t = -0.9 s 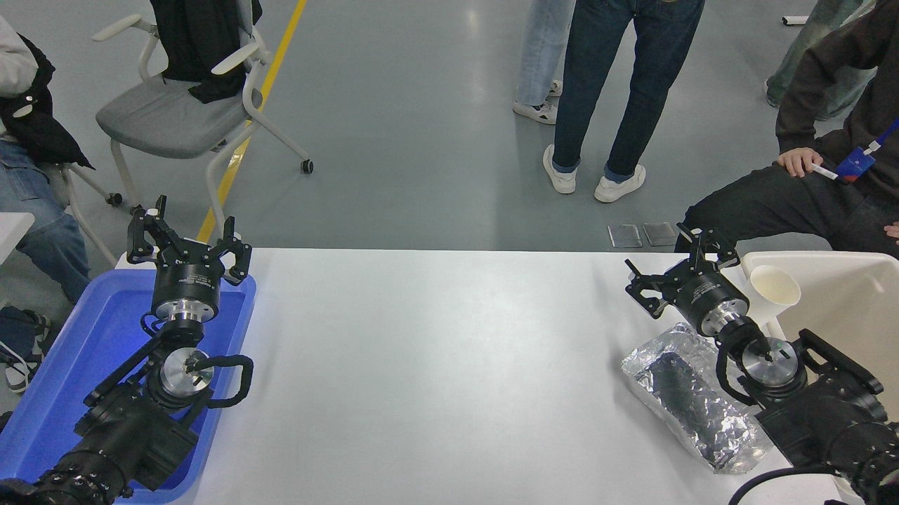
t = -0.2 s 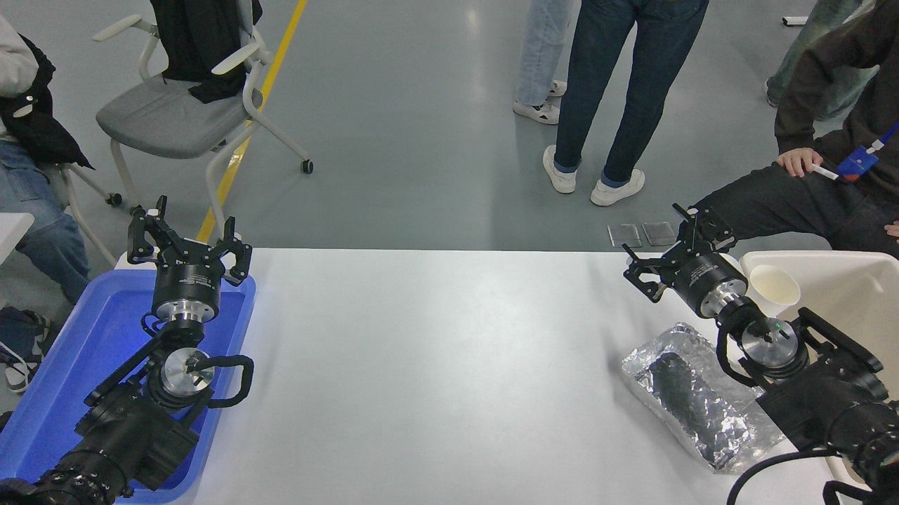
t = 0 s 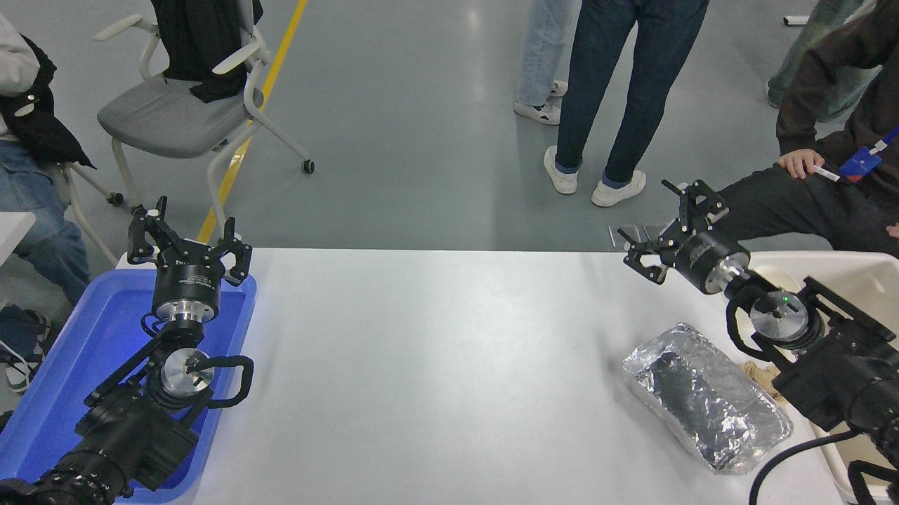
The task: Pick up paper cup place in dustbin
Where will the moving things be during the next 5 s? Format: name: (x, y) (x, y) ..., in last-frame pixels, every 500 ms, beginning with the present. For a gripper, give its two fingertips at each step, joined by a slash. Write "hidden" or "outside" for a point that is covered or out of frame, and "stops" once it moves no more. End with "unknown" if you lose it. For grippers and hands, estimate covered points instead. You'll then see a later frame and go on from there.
robot's right gripper: (659, 188)/(620, 232) (652, 152)/(651, 210) (653, 226)/(707, 248) (673, 288)/(747, 287) (669, 299)/(752, 299) (733, 253)/(815, 245) (796, 226)/(871, 226) (798, 274)/(865, 284) (783, 288)/(845, 305) (783, 294)/(832, 312) (796, 305)/(796, 305)

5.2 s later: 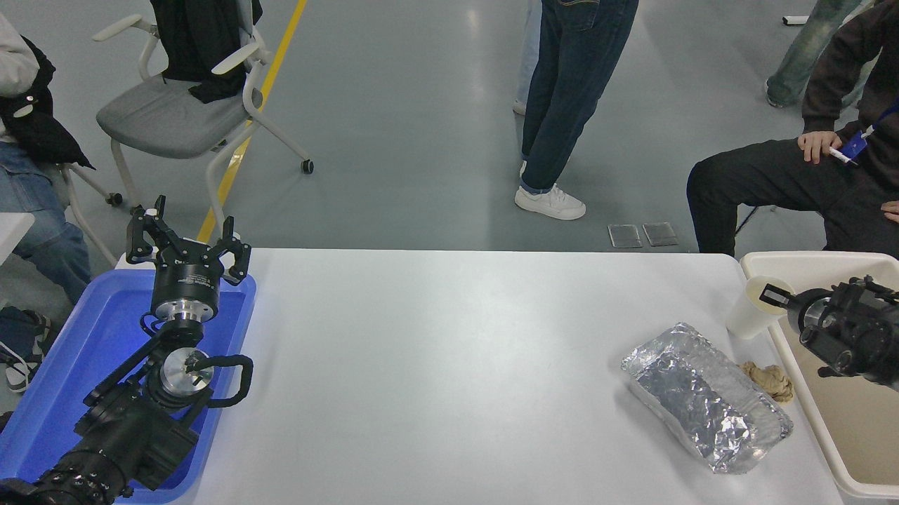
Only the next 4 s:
white paper cup: (757, 307) (750, 245) (805, 161) (834, 125) hidden hidden (847, 365) hidden hidden
robot's right gripper: (794, 302)/(794, 302) (784, 246)/(784, 246) (853, 132)/(853, 132) outside outside outside (859, 350)/outside (845, 316)/outside (777, 270)/(839, 290)

